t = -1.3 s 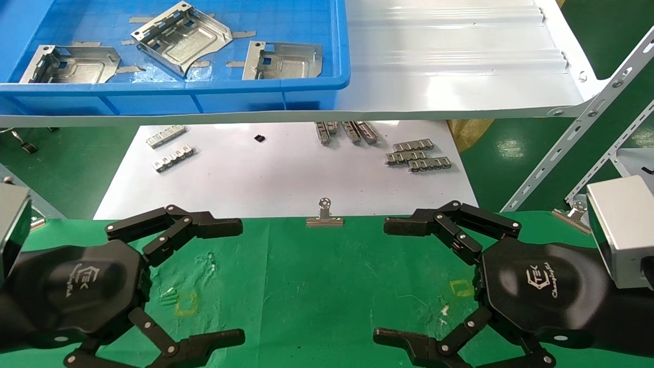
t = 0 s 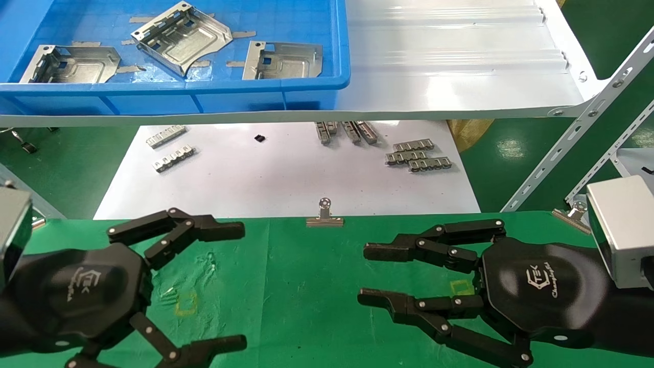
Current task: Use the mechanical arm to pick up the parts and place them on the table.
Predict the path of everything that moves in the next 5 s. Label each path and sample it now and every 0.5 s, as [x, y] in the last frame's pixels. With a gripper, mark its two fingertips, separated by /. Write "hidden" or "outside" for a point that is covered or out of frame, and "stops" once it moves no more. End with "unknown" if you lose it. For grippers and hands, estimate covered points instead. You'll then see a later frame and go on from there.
stamped metal bracket: [182, 39] [182, 39] [182, 39] [178, 37] [174, 36] [175, 24] [199, 46] [226, 145] [190, 253] [156, 303] [161, 300]
left gripper: [244, 230]/[246, 341] [239, 14]/[272, 67] [228, 16]/[219, 25] [207, 15]/[200, 23] [185, 14]/[181, 21] outside outside [247, 82]/[250, 103] [225, 202]/[224, 220] [196, 278]/[194, 283] [200, 274]/[199, 280]
right gripper: [364, 250]/[358, 296] [361, 266]/[360, 277] [361, 267]/[360, 277] [364, 255]/[360, 292] [368, 243]/[360, 307] [377, 232]/[367, 323] [384, 226]/[372, 334] stops

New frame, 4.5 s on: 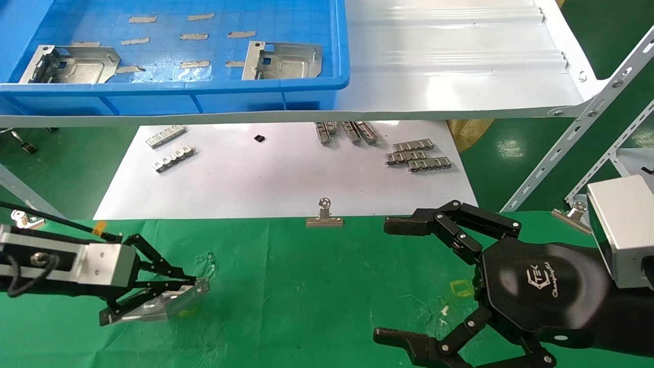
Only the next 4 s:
stamped metal bracket: [156, 303] [161, 300] [194, 295] stops
left gripper: [196, 278]/[194, 283] [200, 274]/[199, 280] [208, 258]/[202, 282] [212, 233]/[211, 282] [218, 215]/[221, 284] [233, 221]/[237, 301] [236, 224]/[239, 316] [239, 228]/[242, 332] [242, 230]/[244, 344]

